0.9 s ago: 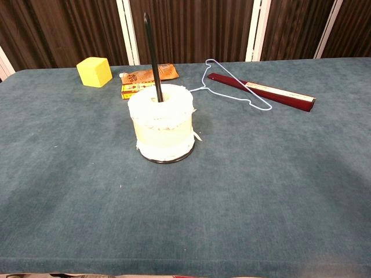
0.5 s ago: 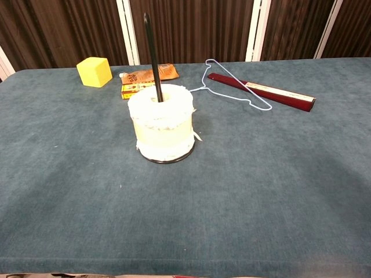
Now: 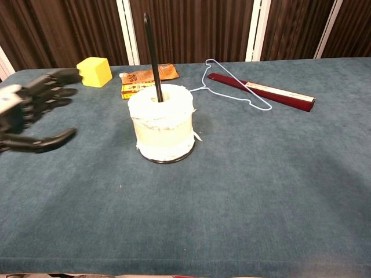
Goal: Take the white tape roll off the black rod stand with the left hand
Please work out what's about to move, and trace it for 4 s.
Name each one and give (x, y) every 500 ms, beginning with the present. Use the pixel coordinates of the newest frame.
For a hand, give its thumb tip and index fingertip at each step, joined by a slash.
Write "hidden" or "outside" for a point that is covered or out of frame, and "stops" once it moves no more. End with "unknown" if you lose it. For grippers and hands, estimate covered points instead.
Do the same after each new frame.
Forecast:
white tape roll: (163, 122) (163, 122) (165, 122) (173, 122) (173, 56) hidden (69, 30) (87, 82) (100, 115)
black rod stand: (166, 89) (166, 89) (167, 89) (174, 89) (187, 85) stops
left robot hand: (76, 131)/(79, 72) (132, 131)/(126, 86) (158, 127)/(148, 88) (169, 120)/(160, 92) (164, 48)/(149, 18) outside (59, 25)/(45, 0) (79, 82)/(70, 50) (90, 112)/(87, 72)

